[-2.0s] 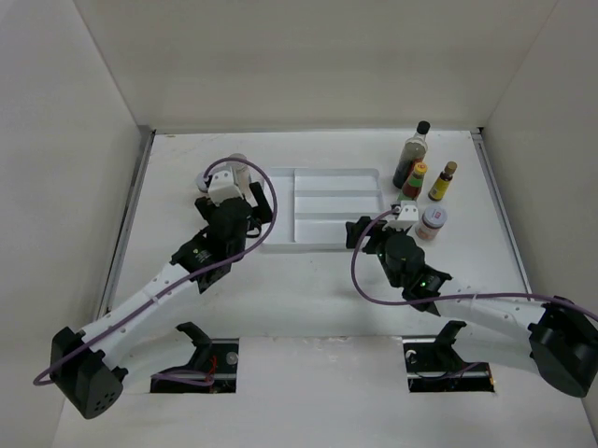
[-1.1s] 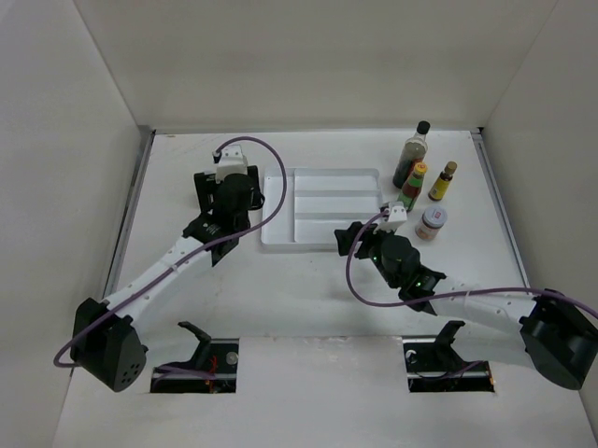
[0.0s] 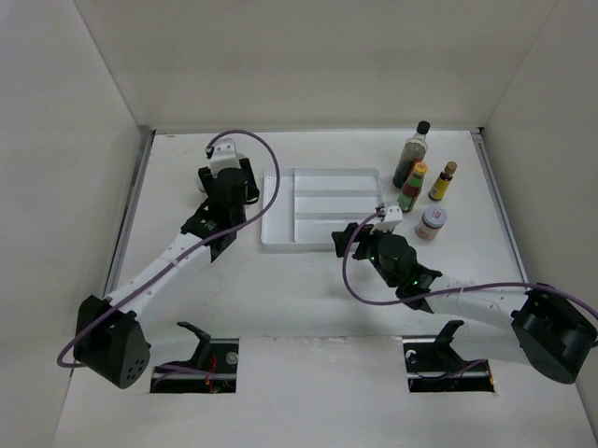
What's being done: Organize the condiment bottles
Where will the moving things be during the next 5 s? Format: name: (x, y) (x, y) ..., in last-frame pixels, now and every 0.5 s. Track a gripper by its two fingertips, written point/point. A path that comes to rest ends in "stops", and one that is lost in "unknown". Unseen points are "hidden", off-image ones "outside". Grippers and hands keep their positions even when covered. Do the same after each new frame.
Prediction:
tall silver-capped shaker with blue label: (239, 175) (239, 175) (239, 175) hidden hidden hidden hidden (280, 190) stops
robot's left gripper: (224, 181)/(245, 177) (270, 167)/(289, 166) (262, 160)/(291, 157) (226, 153)/(256, 144) (229, 167)/(246, 163) (239, 168)/(260, 164) (269, 180)/(289, 180) (247, 169)/(279, 165) (196, 185)/(223, 173) (195, 184)/(211, 176) (217, 193)/(237, 186)

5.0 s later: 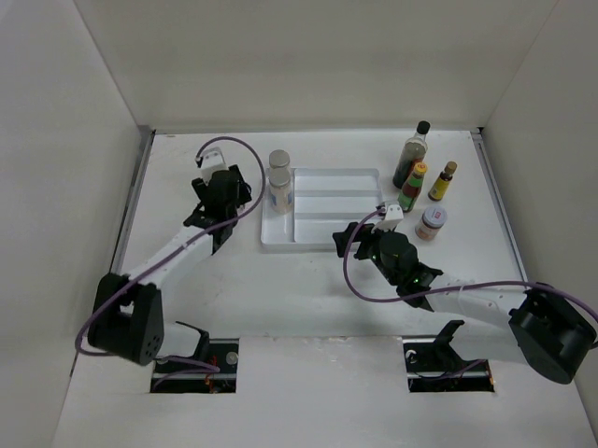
tall dark sauce bottle with black cap: (411, 156) (411, 156) (411, 156) (411, 156) (411, 156) (411, 156) (409, 145) (393, 127) (326, 160) (302, 165) (307, 175)
robot's left gripper: (217, 193)/(237, 186) (262, 210)/(283, 209) (263, 209)/(295, 208) (221, 206)/(254, 194) (193, 254)/(217, 233) (207, 253)/(230, 233) (208, 251)/(231, 231) (211, 249)/(233, 229) stops
robot's right gripper: (334, 233)/(361, 230) (335, 232)/(362, 229) (341, 228)/(365, 227) (364, 198)/(370, 198) (409, 130)/(441, 141) (407, 126)/(438, 135) (421, 124)/(432, 127) (399, 94)/(412, 95) (320, 119)/(333, 116) (296, 139)/(308, 136) (302, 147)/(314, 144)

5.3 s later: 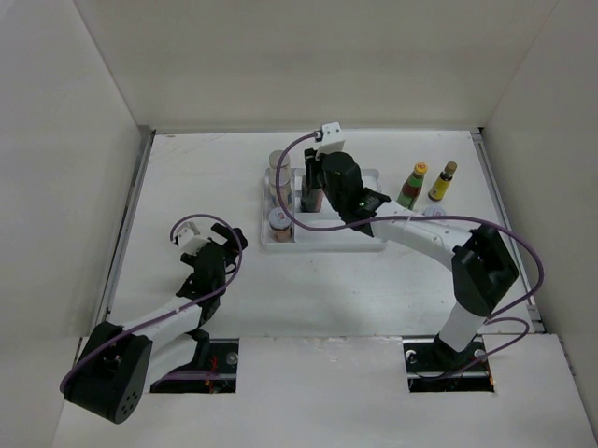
green-labelled sauce bottle with yellow cap: (412, 187) (412, 187) (412, 187) (412, 187) (404, 187) (358, 188) (340, 189) stops
small yellow-labelled bottle: (442, 182) (442, 182) hidden hidden (442, 182) (442, 182) (442, 182) hidden (442, 182) (439, 180) (402, 177)
robot's right gripper: (306, 161)/(317, 158) (292, 162)/(323, 156) (402, 138)/(424, 144) (413, 165)/(435, 171) (409, 162)/(422, 165) (351, 166)/(364, 166) (335, 170)/(352, 170) (396, 141)/(425, 150) (441, 162)/(466, 174) (448, 163)/(458, 168) (395, 151)/(406, 154)

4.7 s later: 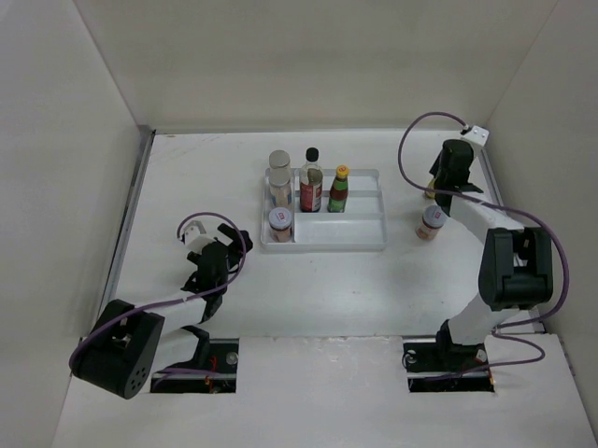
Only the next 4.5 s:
small yellow-labelled bottle: (438, 179) (374, 175) (371, 190) stops
short white-lidded jar: (431, 223) (431, 223) (431, 223) (431, 223) (431, 223) hidden hidden hidden hidden (339, 225)
robot's right gripper: (442, 161)/(452, 166) (376, 158)/(387, 160) (372, 176)/(382, 177) (369, 171)/(396, 176) (435, 195)/(464, 212) (423, 215)/(442, 224) (386, 204)/(410, 209) (330, 220)/(352, 219) (327, 206)/(358, 206) (425, 183)/(449, 201)

